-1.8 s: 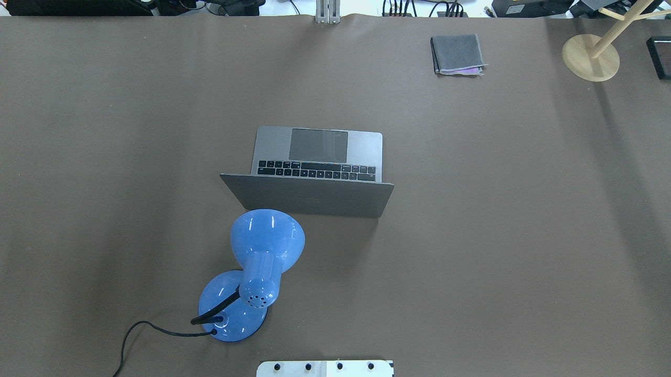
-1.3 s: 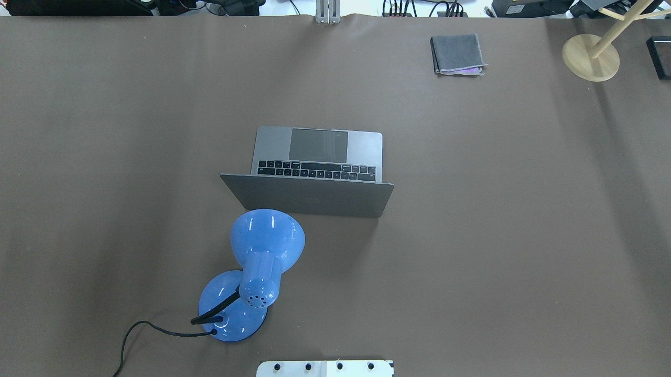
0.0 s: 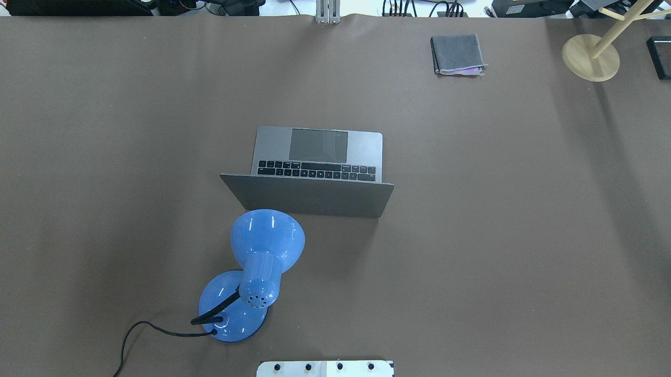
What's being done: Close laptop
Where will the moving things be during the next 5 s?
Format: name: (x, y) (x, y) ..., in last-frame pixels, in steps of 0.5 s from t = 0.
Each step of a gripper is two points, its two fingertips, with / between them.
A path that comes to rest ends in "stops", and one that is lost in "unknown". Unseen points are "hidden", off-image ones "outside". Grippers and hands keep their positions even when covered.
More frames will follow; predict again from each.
robot's left gripper: outside outside outside/(36, 61) (86, 118)/(124, 106) (166, 172)/(169, 171) (206, 222)/(206, 222) (233, 235)/(233, 235) (249, 224)/(249, 224) (262, 209)/(262, 209) (271, 185)/(271, 185) (283, 152)/(283, 152)
robot's right gripper: outside outside (593, 86)/(632, 89) (502, 118)/(541, 129) (463, 204)/(476, 206) (429, 261)/(429, 261) (381, 273)/(381, 273) (352, 231)/(352, 231) (330, 194)/(330, 194) (327, 164)/(327, 164) (329, 150)/(329, 150)

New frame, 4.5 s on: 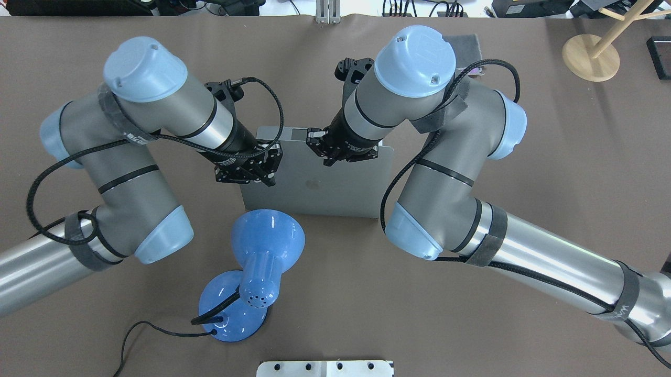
robot's left gripper: (272, 182)/(272, 182) (283, 151)/(283, 151) (285, 146)/(285, 146) (285, 144)/(285, 144) (281, 143)/(281, 143) (281, 144)/(281, 144) (283, 142)/(283, 142) (288, 128)/(289, 127) (216, 93)/(240, 81) (67, 86)/(112, 83) outside/(4, 102)
robot's right gripper: (327, 162)/(327, 162) (329, 149)/(329, 149) (326, 145)/(326, 145) (327, 145)/(327, 145) (322, 142)/(322, 142) (322, 135)/(322, 135) (320, 130)/(320, 130) (347, 109)/(349, 109) (440, 76)/(465, 88) (554, 110)/(587, 113) outside

